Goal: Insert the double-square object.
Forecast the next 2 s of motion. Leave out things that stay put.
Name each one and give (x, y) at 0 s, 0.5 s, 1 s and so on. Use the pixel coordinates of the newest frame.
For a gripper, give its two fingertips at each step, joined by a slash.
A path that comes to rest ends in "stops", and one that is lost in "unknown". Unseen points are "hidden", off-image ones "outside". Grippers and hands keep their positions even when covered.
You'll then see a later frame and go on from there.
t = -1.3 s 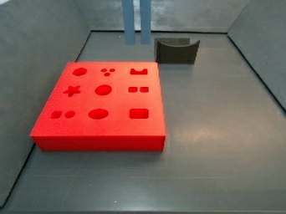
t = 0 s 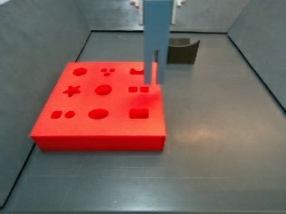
blue double-square peg: (156, 38) (150, 41) (143, 45) (140, 51) (139, 55)
robot gripper: (142, 25)/(173, 25) (135, 29)/(166, 29) (128, 32)/(158, 33) (126, 38)/(156, 39) (125, 40)/(155, 42)

